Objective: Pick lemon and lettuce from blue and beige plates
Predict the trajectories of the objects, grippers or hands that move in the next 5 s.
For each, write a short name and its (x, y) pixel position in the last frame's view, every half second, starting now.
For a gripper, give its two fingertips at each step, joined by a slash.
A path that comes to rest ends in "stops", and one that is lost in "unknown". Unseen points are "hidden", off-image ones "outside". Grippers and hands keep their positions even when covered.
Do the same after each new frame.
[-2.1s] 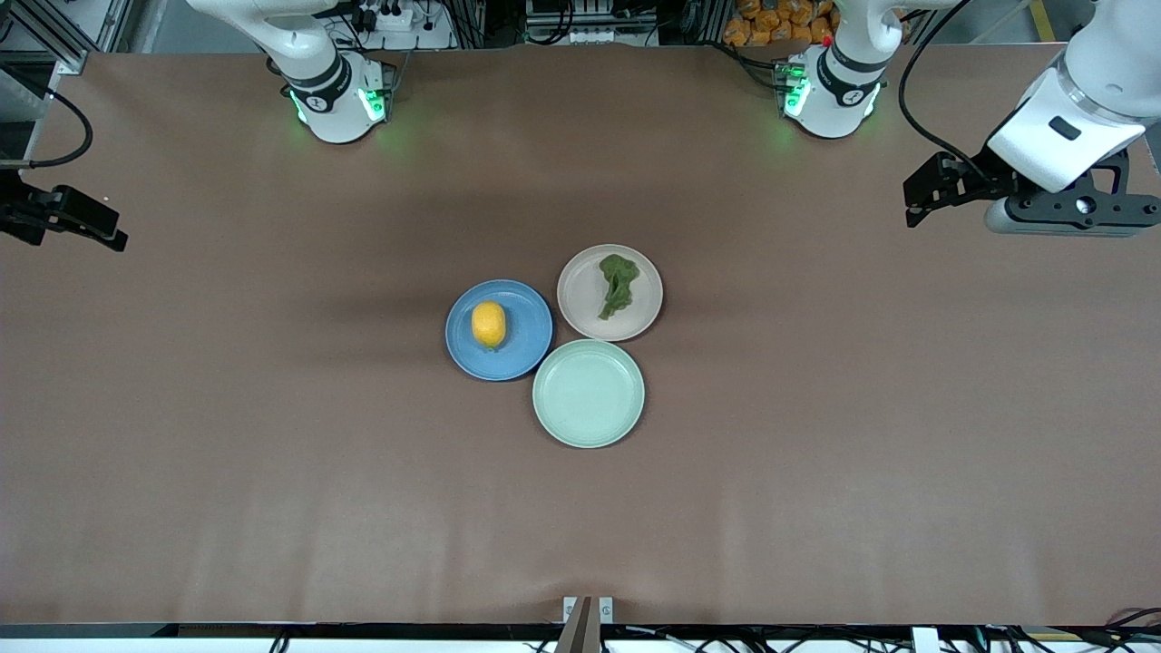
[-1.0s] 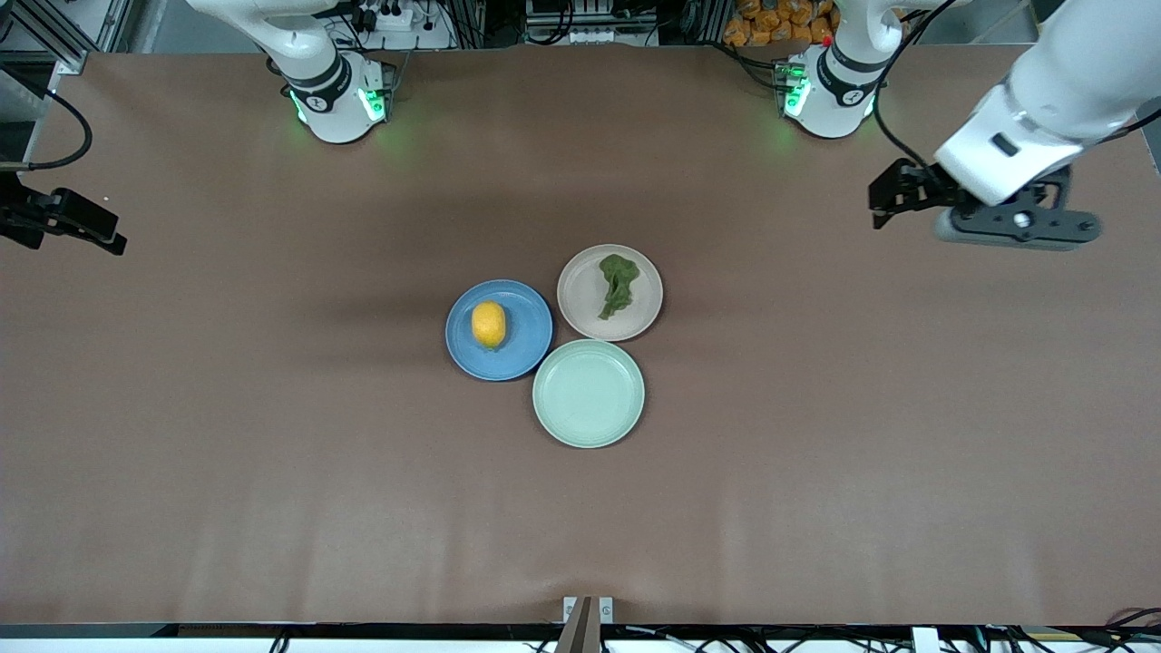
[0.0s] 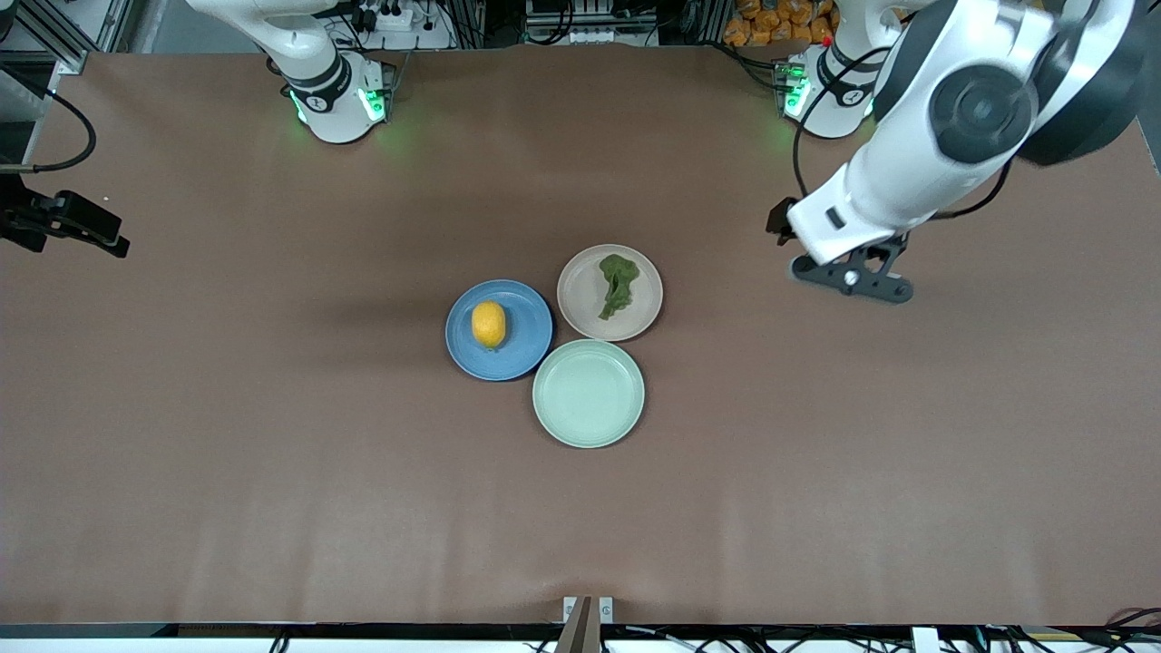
robot's left gripper: (784, 240)/(849, 256) (718, 256)/(776, 270) (653, 277)/(706, 281) (632, 282)/(681, 282) (619, 279)/(667, 277) (604, 282)/(650, 280) (596, 277)/(641, 276) (603, 279)/(630, 277) (614, 283)/(616, 283) (637, 307)/(639, 307) (717, 351)/(719, 351)
robot's right gripper: (48, 246)/(124, 251) (50, 247)/(126, 252) (70, 249)/(145, 251) (128, 261)/(199, 258) (208, 286)/(274, 280) (288, 297)/(349, 294) (352, 302)/(409, 299) (400, 304)/(452, 304) (426, 313)/(476, 314) (453, 317)/(501, 321) (464, 312)/(510, 315)

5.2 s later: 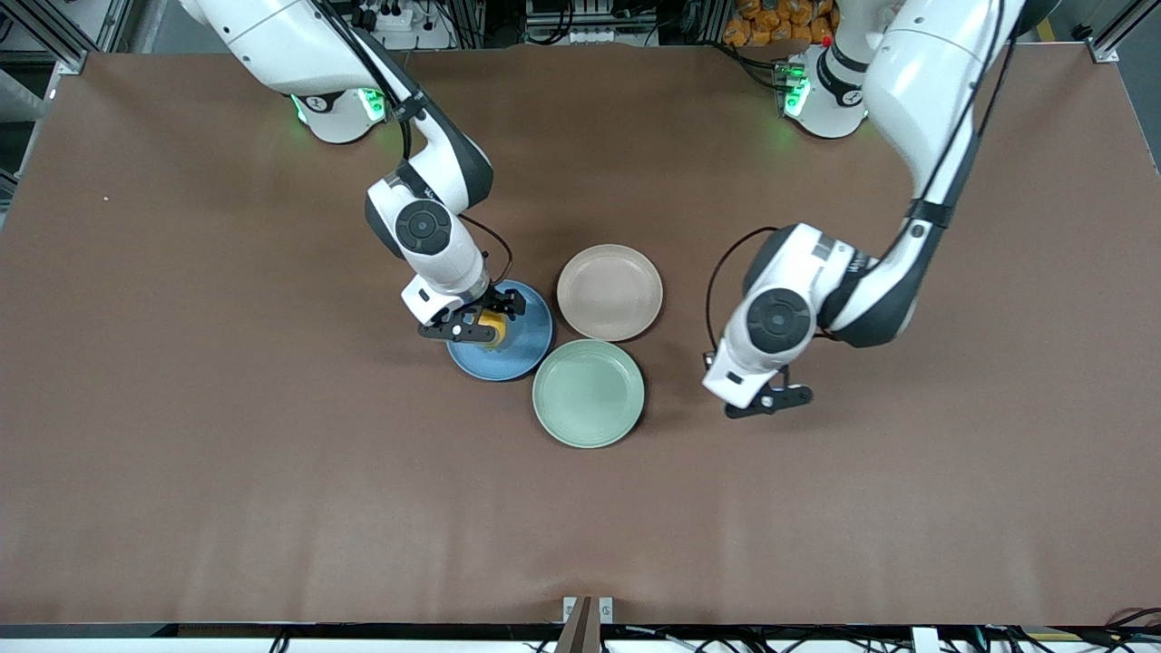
yellow lemon: (488, 325) (488, 325) (488, 325) (488, 325) (488, 327) (483, 333) (473, 340) (443, 349) (383, 359) (311, 371) (269, 375)
green lettuce leaf: hidden (798, 374) (800, 396) (799, 416) stops
robot's left gripper: (738, 361)/(740, 361) (783, 379)/(785, 378) (832, 395)/(838, 394) (828, 396)/(879, 391) (840, 368)/(900, 358) (833, 308)/(893, 301) (855, 284)/(915, 279) (881, 286)/(947, 280) (884, 257)/(955, 253) (915, 229)/(993, 231) (925, 220)/(1006, 224)
robot's right gripper: (464, 313)/(511, 316) (465, 320)/(511, 322) (467, 323)/(511, 326) (468, 324)/(513, 327) (472, 325)/(514, 329) (478, 331)/(506, 334) (472, 335)/(501, 338) (439, 346)/(469, 349) (370, 356)/(402, 354) (298, 367)/(331, 364) (258, 374)/(291, 371)

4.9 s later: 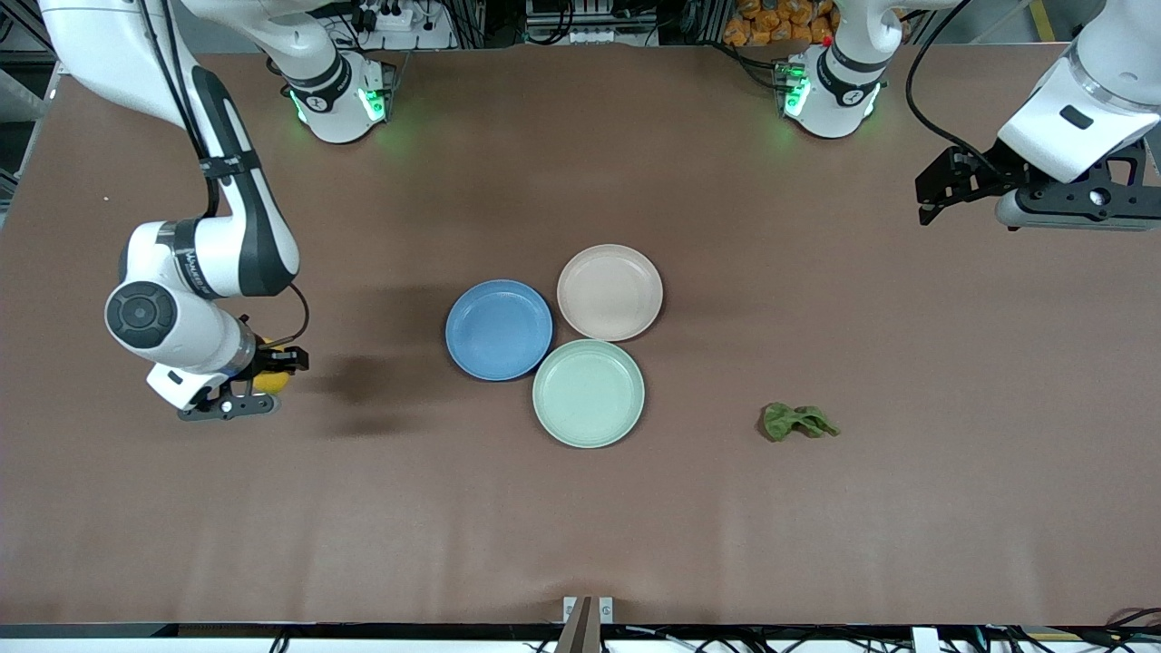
yellow lemon: (269, 375) (270, 367) (280, 357) (289, 350) (296, 345) stops
robot's right gripper: (259, 373)/(292, 369) (261, 370)/(292, 368) (273, 360)/(303, 359) (283, 352)/(312, 351) (291, 349)/(319, 348) (294, 348)/(323, 346) (286, 349)/(330, 346) (274, 354)/(321, 350) (244, 362)/(293, 357) (195, 364)/(250, 359) (147, 344)/(206, 339)

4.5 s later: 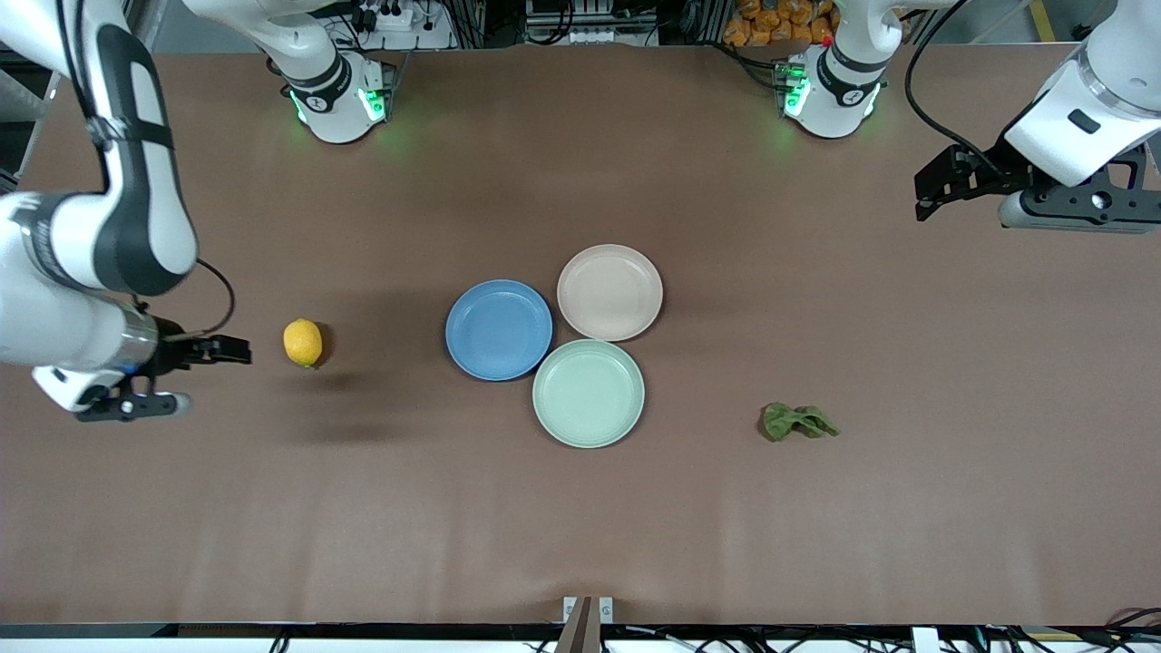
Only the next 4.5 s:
robot's right gripper: (190, 363)/(246, 357) (143, 342)/(202, 338) (107, 322)/(171, 315) (64, 275)/(136, 267) (49, 249)/(124, 241) (56, 242)/(132, 238) (42, 259)/(121, 255) (45, 260)/(122, 261) stops

